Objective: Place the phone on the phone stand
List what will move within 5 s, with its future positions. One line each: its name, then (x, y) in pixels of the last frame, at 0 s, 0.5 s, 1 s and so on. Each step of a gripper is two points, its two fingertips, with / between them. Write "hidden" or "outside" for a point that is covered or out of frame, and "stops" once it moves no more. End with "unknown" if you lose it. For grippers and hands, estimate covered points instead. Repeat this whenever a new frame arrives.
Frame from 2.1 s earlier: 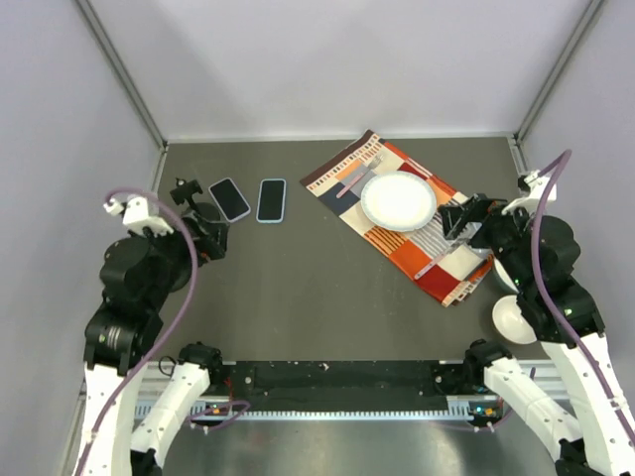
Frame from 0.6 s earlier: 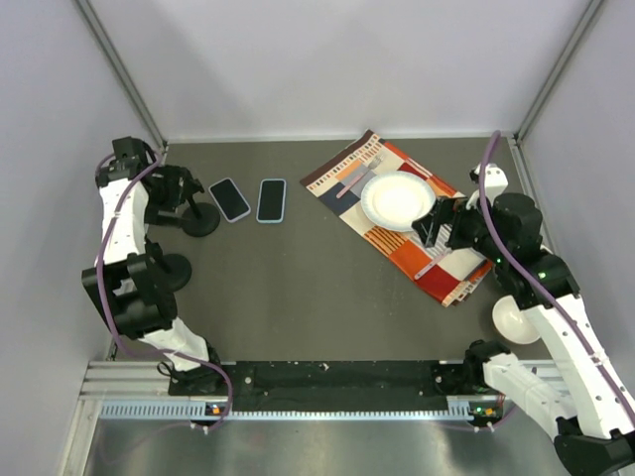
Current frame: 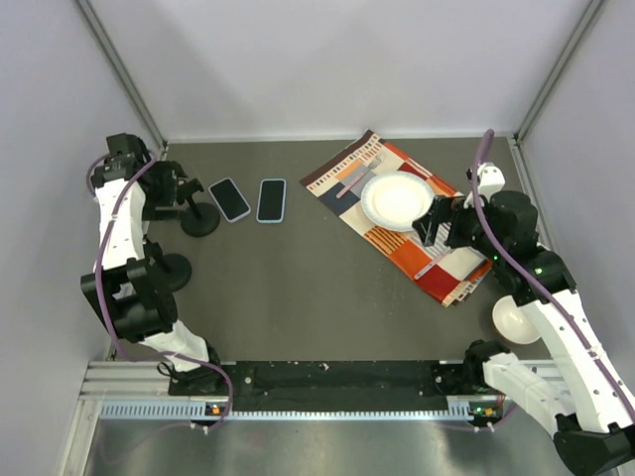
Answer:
black phone stand with round base: (195, 208) (195, 208) (193, 210) (190, 212) (240, 222) (323, 256) (336, 250) (339, 252) stops
robot's left gripper: (185, 211)/(184, 179) (187, 211)/(184, 185) (181, 194)/(180, 191) (176, 201)/(176, 198) (238, 213)/(239, 210) (311, 246)/(313, 243) (327, 247)/(342, 225) (290, 244)/(313, 225) (256, 256)/(284, 246) (269, 259)/(299, 253) (267, 237)/(297, 228)
robot's right gripper: (415, 222)/(450, 218) (415, 222)/(450, 218) (415, 222)/(450, 218) (412, 224)/(446, 219) (377, 259)/(403, 244) (368, 265)/(392, 246) (369, 266)/(394, 247) (351, 276)/(374, 260) (332, 249)/(349, 239) (337, 244)/(341, 239) (333, 258)/(352, 236)

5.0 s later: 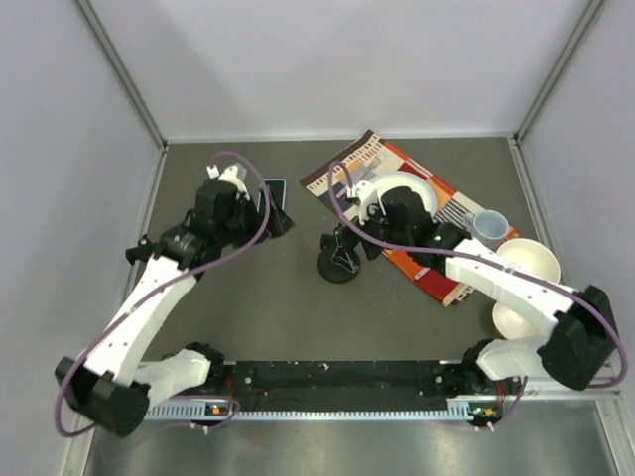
phone with light blue case: (271, 200) (271, 200) (271, 200) (271, 200) (270, 214) (267, 235) (264, 250) (264, 251) (263, 250) (261, 251) (251, 246)
robot's left gripper: (263, 233)/(294, 224) (266, 182)/(298, 180) (253, 204)/(282, 205) (255, 213)/(284, 216) (260, 219)/(284, 219) (248, 263)/(279, 264) (252, 240)/(282, 241) (249, 251)/(280, 252) (248, 253)/(277, 251) (251, 253)/(274, 252) (240, 248)/(265, 245)
robot's right gripper: (333, 258)/(354, 235) (362, 261)/(385, 236) (364, 271)/(387, 245) (363, 272)/(386, 247) (363, 273)/(386, 249) (362, 273)/(385, 249) (366, 274)/(389, 248) (367, 274)/(389, 248) (370, 274)/(392, 248) (369, 275)/(391, 251) (360, 277)/(383, 256)

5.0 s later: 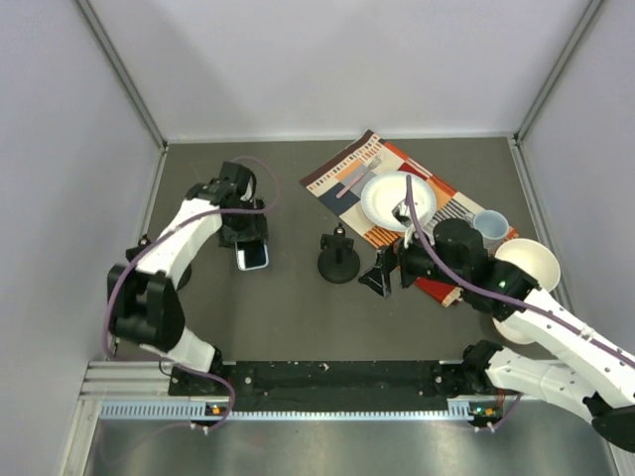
phone with light blue case: (250, 246) (255, 227) (280, 250) (285, 252) (303, 265) (335, 298) (341, 314) (334, 304) (329, 296) (335, 302) (338, 310)
robot's left gripper: (239, 246)/(265, 242) (248, 232)/(272, 234) (273, 252)/(296, 261) (278, 252)/(301, 262) (283, 258)/(307, 271) (300, 257)/(306, 290) (343, 279)/(338, 305) (342, 288)/(342, 290) (325, 270)/(326, 273) (333, 275)/(333, 277) (331, 279)/(335, 295)
robot's right gripper: (358, 277)/(382, 256) (341, 263)/(360, 246) (295, 234)/(317, 222) (282, 243)/(294, 236) (291, 246)/(293, 245) (346, 296)/(346, 293) (343, 305)/(343, 302) (340, 294)/(340, 291) (338, 320)/(336, 288) (329, 307)/(328, 305) (337, 320)/(337, 318)

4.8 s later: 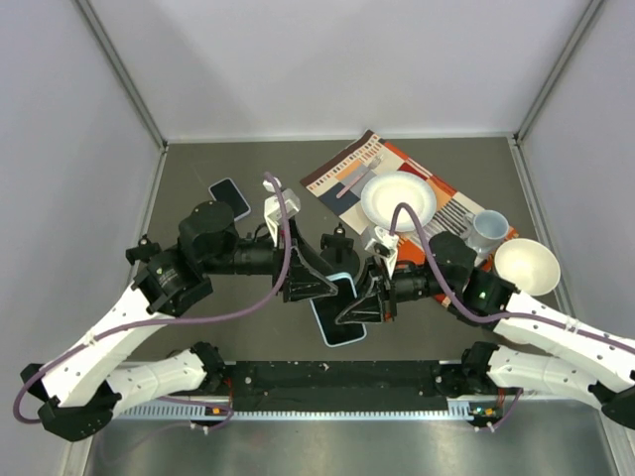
phone with light blue case: (337, 309) (340, 313) (340, 313) (340, 309) (304, 295) (279, 287) (318, 309) (325, 312) (325, 308) (324, 303) (296, 288)
robot's left gripper: (333, 271)/(338, 289) (328, 289)/(332, 304) (336, 292)/(338, 301) (338, 297)/(339, 300) (277, 266)/(280, 268) (276, 282)/(279, 285) (314, 294)/(315, 297) (321, 289)/(324, 302) (326, 286)/(329, 294) (330, 284)/(331, 286) (280, 255)/(283, 257)
robot's right gripper: (334, 316)/(334, 314) (339, 320)/(338, 317) (337, 319)/(337, 317) (337, 319)/(337, 317) (340, 279)/(363, 255) (323, 305)/(332, 275) (316, 325)/(313, 315) (316, 319)/(315, 317) (316, 314)/(316, 312) (316, 308)/(315, 306) (338, 275)/(359, 258)

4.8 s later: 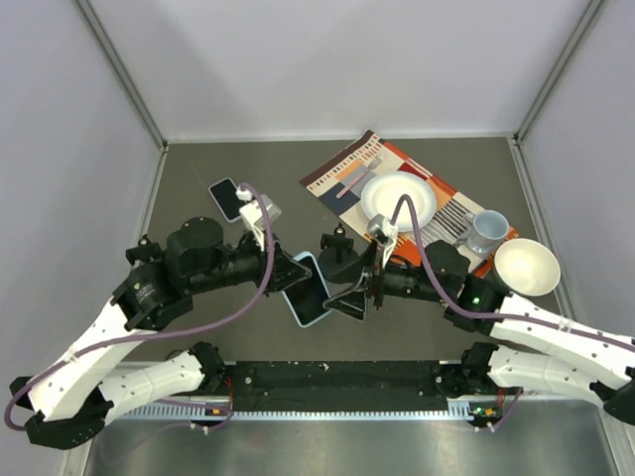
phone with light blue case: (306, 289) (275, 287) (272, 289) (294, 287) (316, 279) (302, 270) (266, 275) (268, 282) (273, 282) (278, 281) (318, 263)
black phone stand with round base: (338, 256) (338, 256) (337, 257) (318, 276) (306, 288) (306, 288) (306, 288) (306, 288) (306, 288) (306, 287) (311, 279)
robot's left gripper: (309, 269)/(311, 271) (251, 257)/(254, 258) (272, 270)/(275, 272) (300, 278)/(302, 281) (324, 258)/(326, 261) (318, 248)/(320, 251) (262, 258)/(264, 261) (268, 265)/(270, 267) (273, 264)/(275, 267) (278, 263)/(280, 266) (345, 247)/(347, 251)
robot's right gripper: (323, 300)/(333, 276) (351, 254)/(369, 251) (346, 245)/(354, 243) (327, 258)/(327, 258) (327, 274)/(345, 254) (351, 276)/(360, 266) (328, 268)/(334, 258) (323, 269)/(328, 260) (320, 268)/(324, 259) (319, 259)/(319, 259) (320, 240)/(320, 240)

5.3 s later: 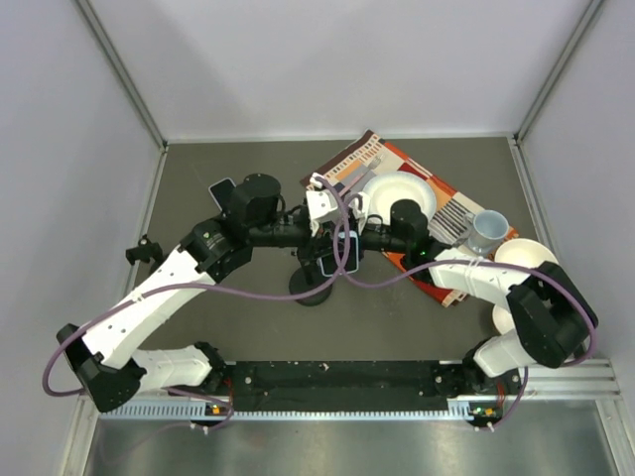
phone with light blue case: (338, 254) (334, 249) (334, 251) (330, 253) (330, 249) (321, 250) (320, 245) hidden hidden hidden (288, 260)
black phone stand with round base: (314, 275) (316, 276) (315, 276) (313, 276) (312, 276) (314, 269) (312, 259) (308, 253) (299, 251) (284, 253) (281, 256)
robot's left gripper: (348, 241)/(349, 245) (343, 237)/(343, 240) (342, 239)/(343, 242) (339, 240)/(340, 243) (337, 237)/(338, 240) (321, 240)/(323, 243) (312, 241)/(315, 243) (316, 238)/(319, 239) (299, 230)/(302, 231) (288, 238)/(292, 239) (288, 262)/(291, 265)
robot's right gripper: (321, 242)/(321, 242) (322, 239)/(322, 239) (322, 238)/(323, 238) (322, 240)/(323, 240) (323, 238)/(323, 237) (326, 235)/(326, 234) (332, 226)/(332, 225) (338, 222)/(339, 222) (347, 219)/(347, 219) (341, 226)/(348, 220) (331, 282)/(337, 257)

